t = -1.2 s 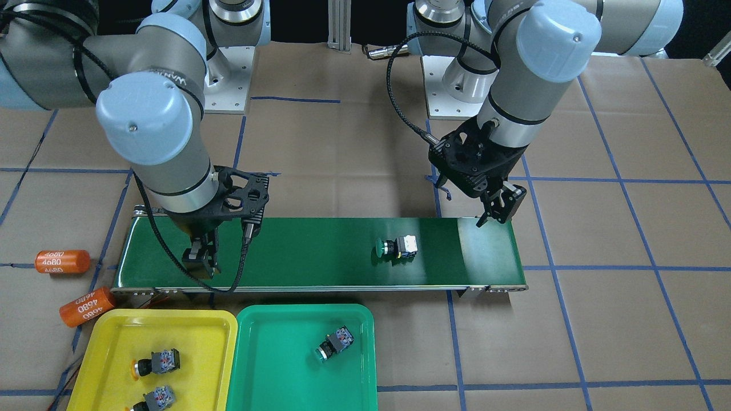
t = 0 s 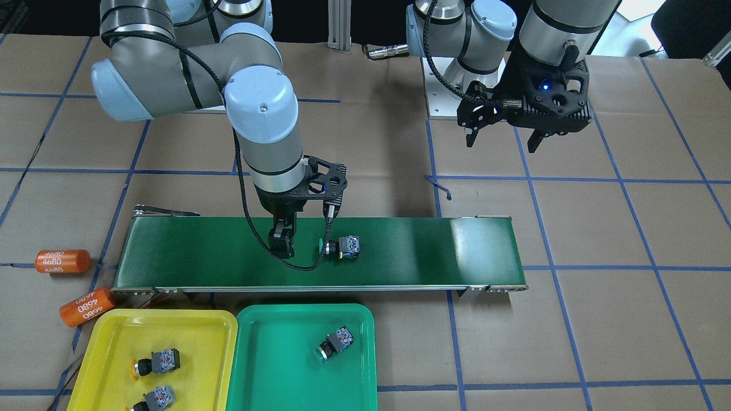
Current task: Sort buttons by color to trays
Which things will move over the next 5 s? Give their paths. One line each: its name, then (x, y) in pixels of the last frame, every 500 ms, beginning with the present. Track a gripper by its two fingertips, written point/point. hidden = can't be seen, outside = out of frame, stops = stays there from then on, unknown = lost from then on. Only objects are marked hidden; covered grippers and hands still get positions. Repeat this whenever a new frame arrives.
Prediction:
green-capped push button: (339, 247) (314, 250) (289, 253) (265, 256) (247, 278) (237, 307) (269, 359) (276, 373) stops
robot's right gripper: (298, 212)/(289, 253) (322, 219)/(320, 258) (295, 232)/(296, 270) (275, 240)/(273, 274) (254, 258)/(252, 276) (253, 301)/(251, 322) (276, 346)/(275, 378) (258, 311)/(252, 363) (249, 231)/(206, 274) (222, 174)/(159, 184) (208, 136)/(145, 137)

